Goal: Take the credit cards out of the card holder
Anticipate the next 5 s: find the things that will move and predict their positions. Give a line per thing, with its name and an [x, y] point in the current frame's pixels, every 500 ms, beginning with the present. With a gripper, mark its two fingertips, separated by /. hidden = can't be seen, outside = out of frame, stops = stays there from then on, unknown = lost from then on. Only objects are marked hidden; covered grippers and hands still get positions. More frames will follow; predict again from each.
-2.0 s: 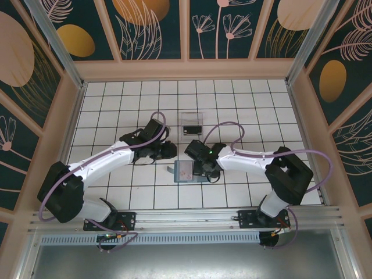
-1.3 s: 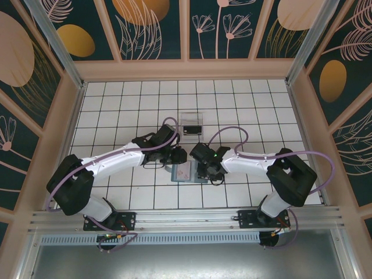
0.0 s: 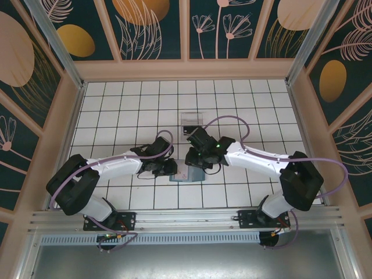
pale pink credit card: [181, 170] [182, 170] [182, 170] [184, 170] [184, 170] [184, 170] [184, 170] [184, 170] [185, 170] [192, 167] [197, 158]
right gripper: [187, 164]/[187, 160] [184, 167]/[185, 164] [183, 169]/[184, 166] [185, 169]/[186, 167] [187, 170]/[187, 167] [187, 170]/[187, 166] [188, 170]/[187, 166] [188, 170]/[188, 166] [189, 169]/[189, 166] [196, 165]/[196, 162] [200, 157]/[200, 155]

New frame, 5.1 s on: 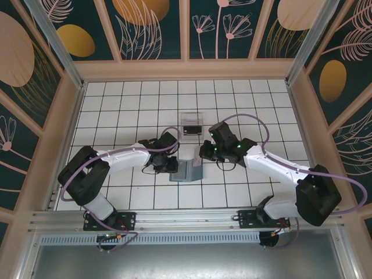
pale pink credit card: [198, 156] hidden hidden hidden hidden hidden hidden [191, 123] stops
left gripper: [176, 171]/[176, 169] [175, 170]/[176, 168] [175, 169]/[175, 166] [174, 168]/[175, 165] [174, 168]/[175, 165] [174, 167]/[174, 164] [174, 167]/[174, 164] [174, 166]/[175, 163] [174, 165]/[175, 162] [173, 161]/[174, 158] [169, 156]/[170, 153]
right gripper: [201, 155]/[201, 153] [199, 144]/[199, 142] [198, 134]/[198, 131] [197, 124]/[197, 122] [196, 121]/[196, 119] [196, 121]/[196, 118] [195, 124]/[195, 122] [193, 125]/[193, 122] [190, 122]/[190, 118] [189, 126]/[187, 122] [185, 144]/[184, 139]

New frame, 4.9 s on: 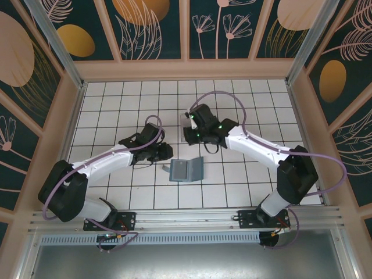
left gripper: [171, 156]/[171, 153] [163, 156]/[163, 153] [156, 155]/[156, 152] [155, 155]/[155, 152] [155, 155]/[155, 152] [155, 155]/[155, 152] [155, 155]/[155, 152] [155, 155]/[155, 152] [156, 155]/[156, 152] [156, 154]/[156, 151] [162, 152]/[162, 149]
right gripper: [187, 141]/[186, 136] [176, 158]/[175, 152] [167, 167]/[167, 162] [166, 171]/[166, 167] [167, 172]/[166, 168] [167, 172]/[167, 169] [170, 173]/[170, 170] [173, 174]/[173, 171] [185, 174]/[185, 171] [200, 171]/[199, 169] [212, 174]/[211, 170]

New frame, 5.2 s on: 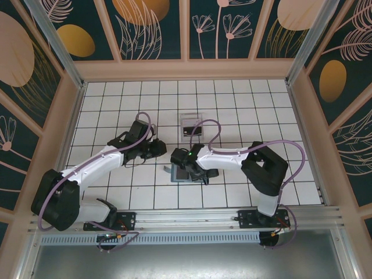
left gripper: [165, 152]/[165, 149] [169, 153]/[169, 150] [173, 155]/[173, 152] [175, 161]/[175, 158] [177, 168]/[177, 165] stops
right gripper: [216, 175]/[216, 171] [210, 173]/[209, 169] [187, 167]/[187, 164] [186, 168]/[186, 165] [185, 168]/[185, 166] [184, 169]/[185, 166] [184, 169]/[185, 166] [185, 169]/[185, 166] [187, 170]/[186, 166] stops

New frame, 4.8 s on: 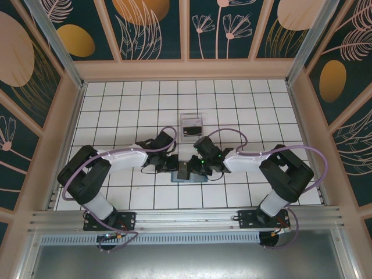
black credit card: [184, 171] [184, 170] [185, 170] [189, 169] [195, 166] [195, 155] [194, 139] [196, 133] [196, 129] stops
right gripper: [188, 171]/[188, 167] [189, 170]/[189, 167] [191, 169]/[191, 166] [195, 166]/[194, 164] [198, 163]/[198, 161] [199, 154]/[198, 151] [197, 139]/[197, 137] [198, 133]/[197, 131] [198, 130]/[198, 128] stops

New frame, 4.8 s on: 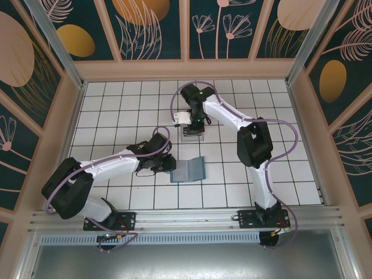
left gripper: [174, 169]/[174, 166] [174, 169]/[174, 166] [174, 169]/[174, 166] [174, 167]/[174, 165] [174, 164]/[175, 162] [175, 162]/[176, 159] [171, 154]/[171, 151] [162, 146]/[162, 143] [154, 143]/[153, 141] [151, 143]/[150, 140] [151, 143]/[150, 140]
right gripper: [196, 130]/[196, 127] [196, 130]/[196, 128] [195, 130]/[195, 127] [193, 129]/[193, 125] [192, 130]/[191, 126] [190, 131]/[190, 126] [187, 144]/[186, 139] [181, 160]/[180, 155] [174, 169]/[173, 164] [170, 173]/[169, 168] [170, 173]/[169, 169]

